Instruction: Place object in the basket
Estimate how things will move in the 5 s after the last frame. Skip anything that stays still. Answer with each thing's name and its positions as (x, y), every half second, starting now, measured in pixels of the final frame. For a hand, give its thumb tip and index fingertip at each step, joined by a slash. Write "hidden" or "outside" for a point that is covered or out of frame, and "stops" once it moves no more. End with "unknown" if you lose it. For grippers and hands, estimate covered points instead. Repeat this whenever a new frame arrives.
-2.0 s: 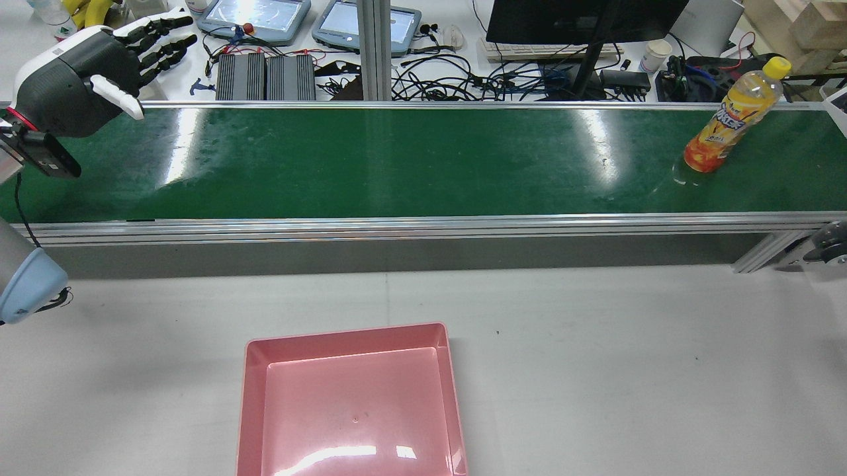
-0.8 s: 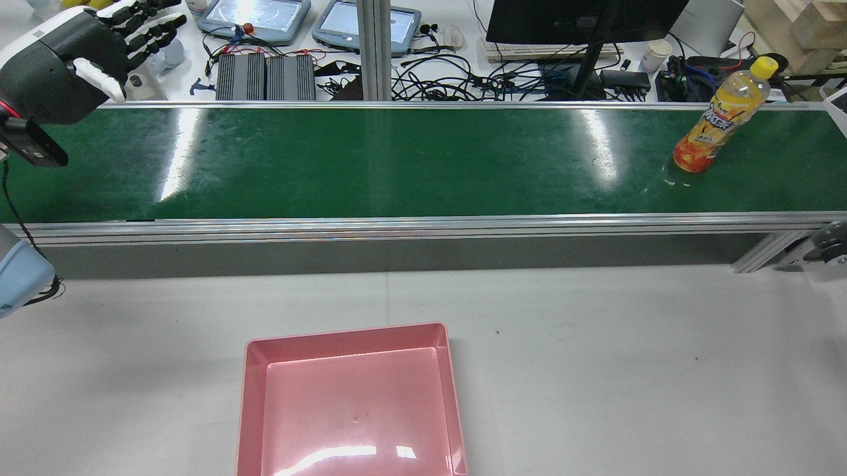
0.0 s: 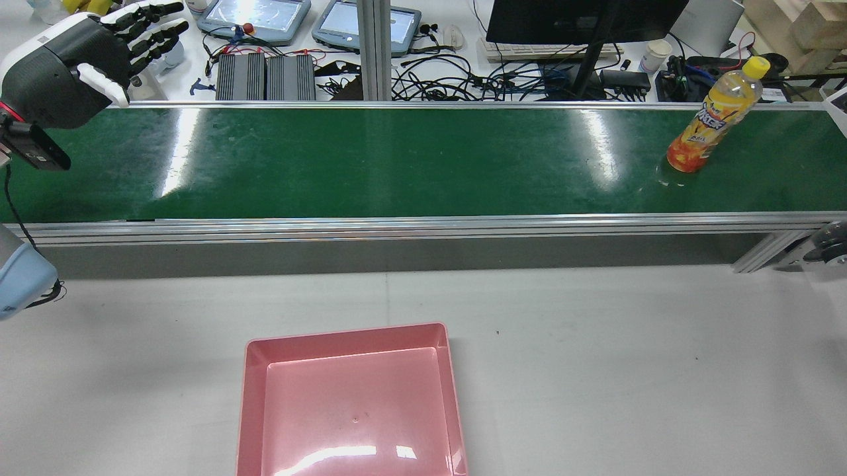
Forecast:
orange drink bottle with yellow cap: (716, 116) (711, 116) (707, 116) (702, 116) (697, 116) (693, 116) (689, 116) (684, 116) (680, 116) (676, 116) (671, 116)

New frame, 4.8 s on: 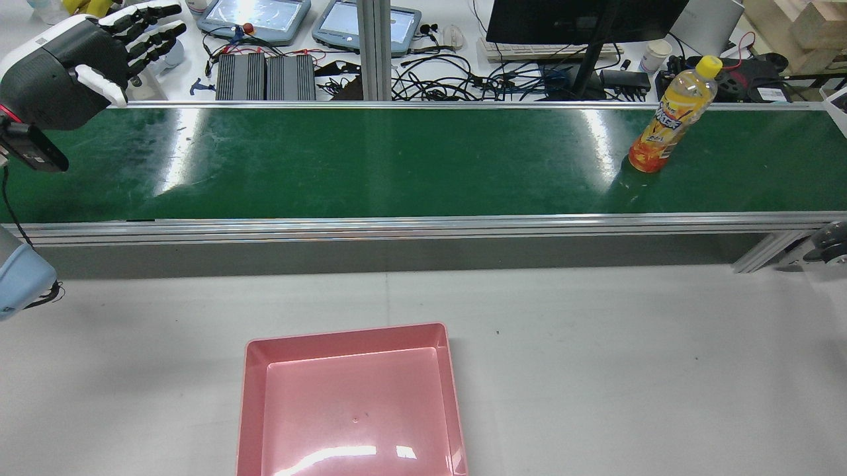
orange drink bottle with yellow cap: (672, 116) (668, 116) (664, 116) (659, 116) (655, 116) (650, 116) (645, 116) (641, 116) (636, 116) (631, 116) (627, 116)
five-fingered robot hand: (124, 104)/(173, 0) (130, 110)/(177, 5) (135, 115)/(181, 10) (146, 126)/(189, 23) (153, 131)/(196, 31) stops

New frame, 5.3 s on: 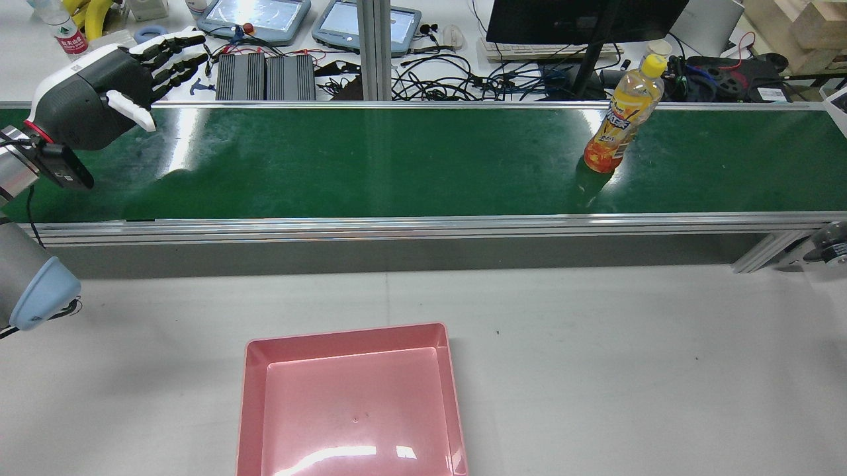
orange drink bottle with yellow cap: (623, 116) (619, 116) (615, 116) (610, 116) (605, 116) (601, 116) (596, 115) (591, 115) (587, 115) (582, 115) (576, 115)
five-fingered robot hand: (153, 130)/(196, 29) (153, 130)/(196, 29) (153, 130)/(197, 29) (154, 129)/(198, 28) (156, 128)/(200, 25) (156, 126)/(199, 25) (153, 124)/(196, 22) (149, 123)/(192, 21) (140, 118)/(182, 14) stops

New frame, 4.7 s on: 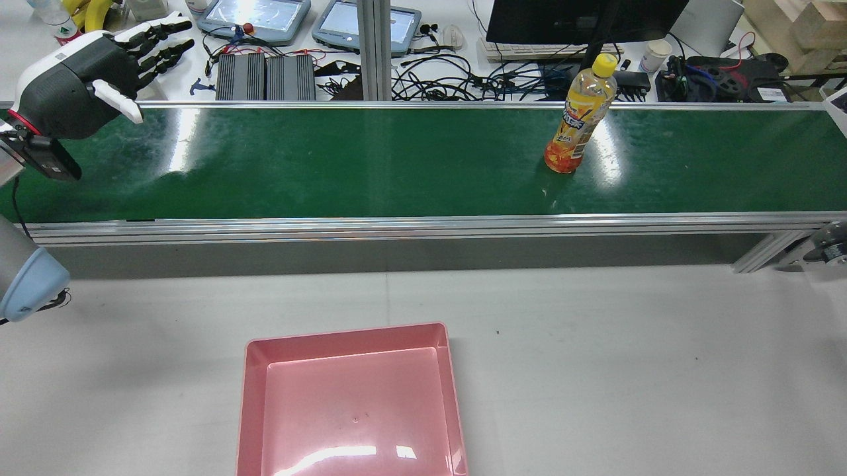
orange drink bottle with yellow cap: (580, 115) (574, 115) (570, 115) (566, 115) (561, 115) (557, 115) (553, 115) (548, 115) (544, 115) (539, 115) (535, 115)

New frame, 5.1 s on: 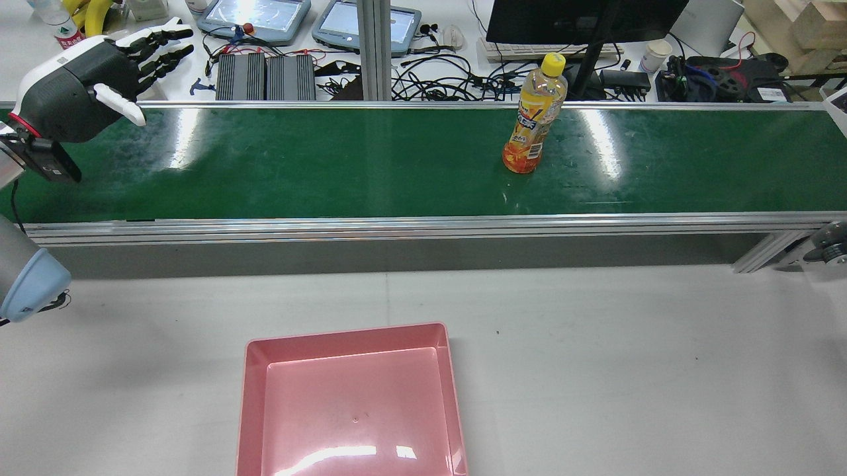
orange drink bottle with yellow cap: (535, 115) (529, 115) (525, 115) (520, 115) (515, 115) (511, 115) (506, 115) (501, 115) (496, 115) (491, 115) (486, 115)

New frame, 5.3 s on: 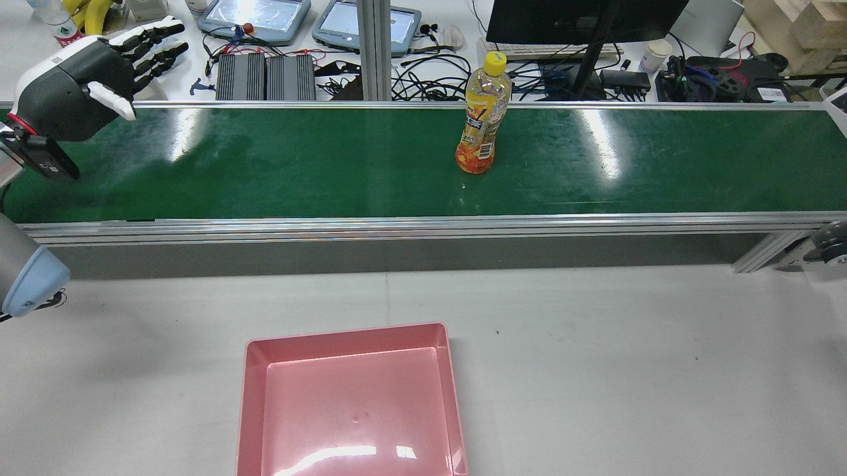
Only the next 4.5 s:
orange drink bottle with yellow cap: (483, 115) (478, 115) (473, 115) (468, 115) (463, 115) (458, 115) (454, 115) (449, 115) (444, 115) (440, 115)

